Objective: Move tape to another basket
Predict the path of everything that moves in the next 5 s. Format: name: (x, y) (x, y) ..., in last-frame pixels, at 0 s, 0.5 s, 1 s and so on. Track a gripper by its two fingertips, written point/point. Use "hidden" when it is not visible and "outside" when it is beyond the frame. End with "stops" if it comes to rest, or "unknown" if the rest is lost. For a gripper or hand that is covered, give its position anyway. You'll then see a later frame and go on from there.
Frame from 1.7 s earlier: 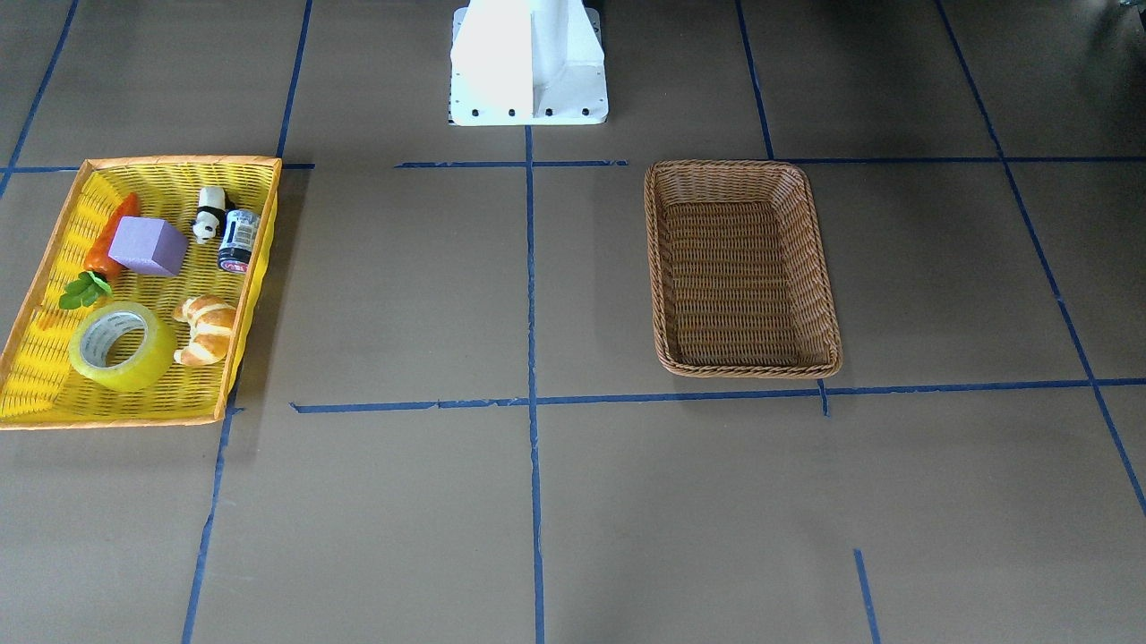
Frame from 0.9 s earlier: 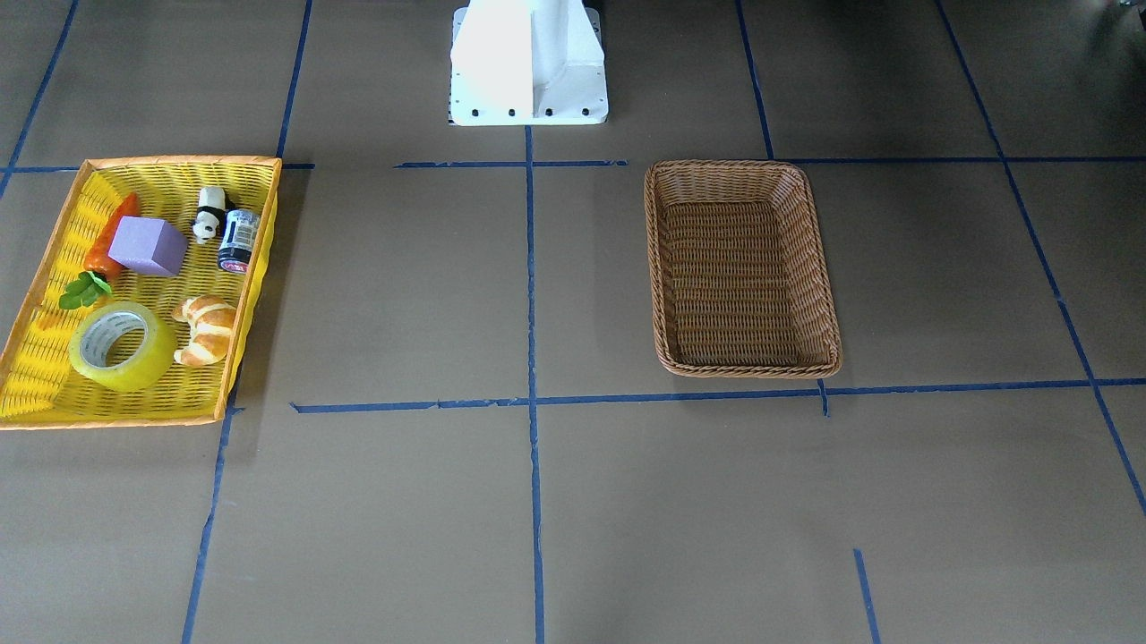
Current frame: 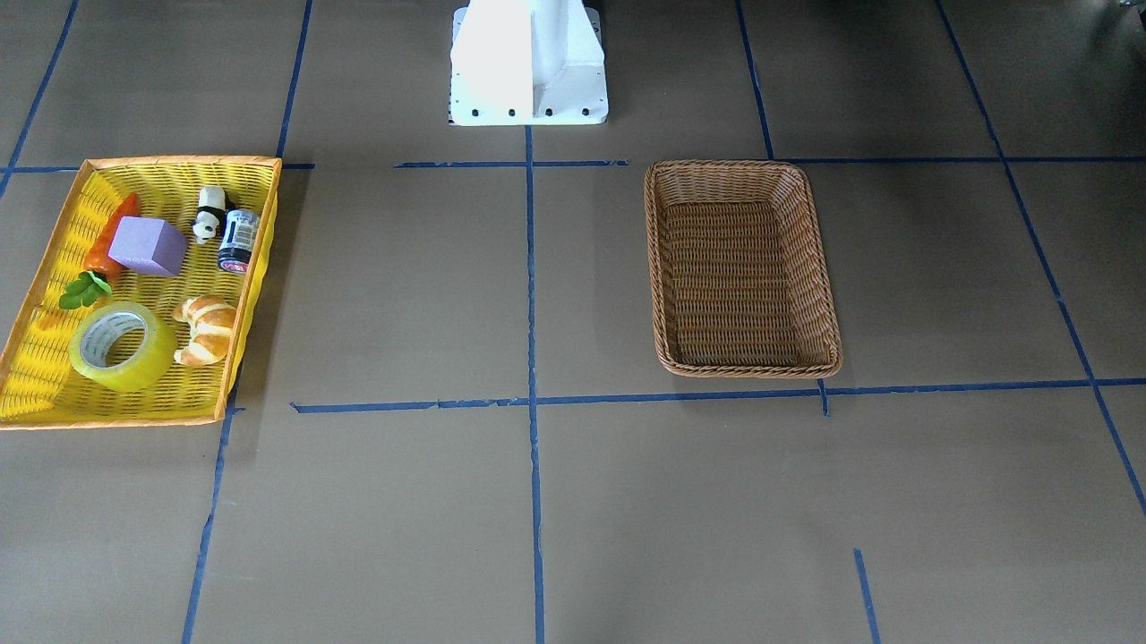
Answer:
yellow tape roll: (122, 347) (122, 347) (122, 347) (122, 347) (122, 347) (114, 347) (97, 345) (81, 344) (82, 341) (119, 335) (147, 316)
robot's right gripper: outside (41, 315)/outside (86, 348)/(12, 361) (118, 345)/(47, 359) (126, 345)/(60, 357) (111, 351)/(91, 355) (104, 350)/(90, 353) (54, 351)/(39, 354) (59, 357)/(46, 360) (99, 355)/(87, 359) (130, 333)/(120, 338)

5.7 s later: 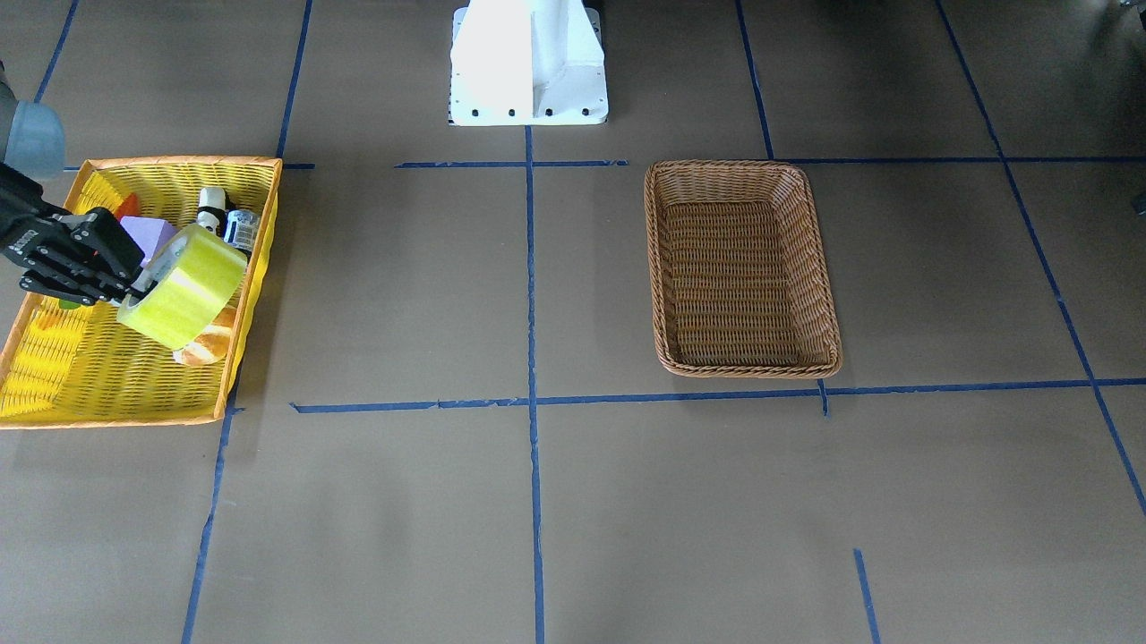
yellow tape roll: (183, 288) (296, 215) (410, 143) (487, 71) (501, 14) (501, 0) (500, 0) (501, 0) (507, 0) (513, 0) (520, 0)
robot's left gripper: (1144, 228)/(1099, 203) (986, 220)/(939, 176) (817, 202)/(770, 138) (564, 32)/outside outside outside outside outside outside outside outside
robot's right gripper: (228, 285)/(218, 291) (355, 212)/(348, 221) (421, 174)/(414, 184) (487, 109)/(481, 123) (513, 25)/(508, 43) (498, 8)/(495, 27) (503, 4)/(499, 23) (501, 12)/(497, 30) (504, 17)/(501, 35) (518, 15)/(515, 33) (526, 11)/(523, 29)

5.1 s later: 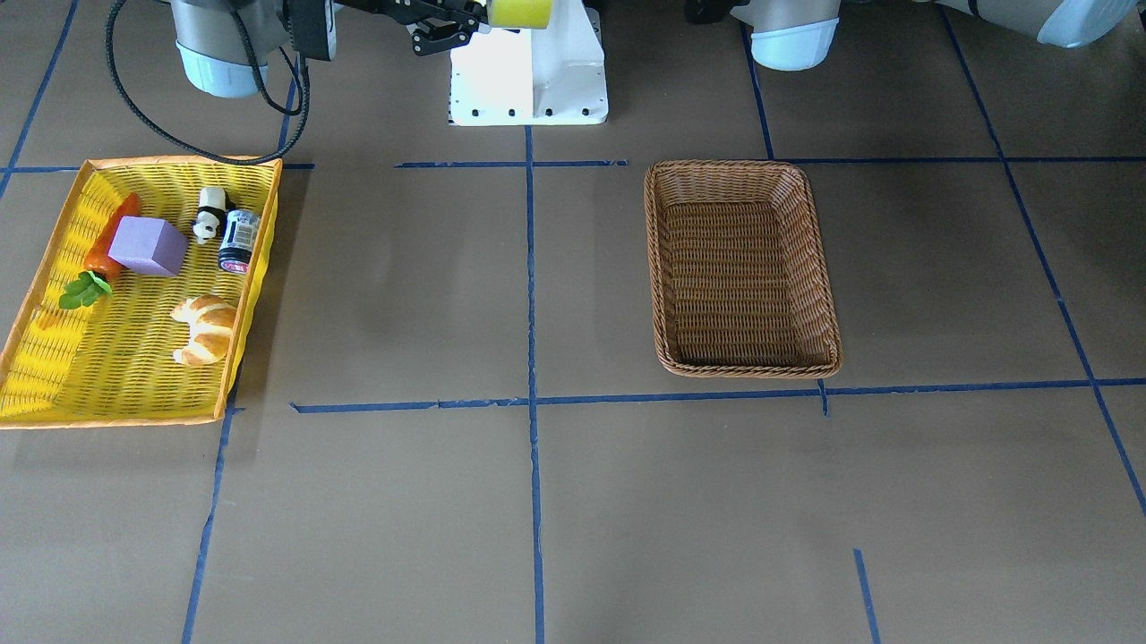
yellow tape roll: (521, 0) (521, 0) (520, 0) (532, 6) (550, 15) (575, 39) (634, 138) (685, 190) (719, 225) (727, 256) (734, 284)
robot's left gripper: outside outside outside outside outside (551, 57)/(547, 44) (607, 157)/(596, 152) (672, 219)/(659, 218) (699, 272)/(686, 272) (715, 284)/(700, 284) (765, 276)/(710, 271)
robot's right gripper: (527, 10)/(524, 28) outside/(521, 37) outside/(504, 47) outside/(476, 69) (405, 30)/(385, 106) (289, 147)/(246, 187) (213, 244)/(144, 263) (165, 277)/(78, 293) (128, 269)/(38, 287) (122, 261)/(31, 280) (115, 261)/(23, 279)

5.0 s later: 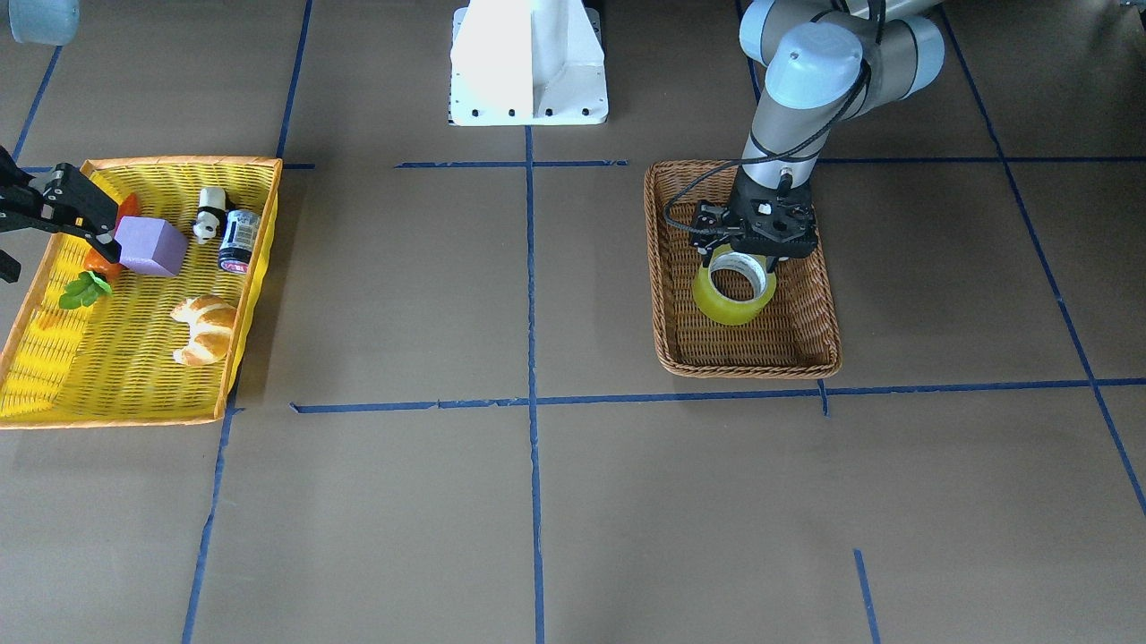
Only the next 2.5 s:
robot's left gripper: (756, 278)/(706, 274) (924, 283)/(845, 265) outside/(1100, 269) outside outside outside
robot's right gripper: (116, 261)/(24, 279) (24, 282)/outside outside outside outside outside

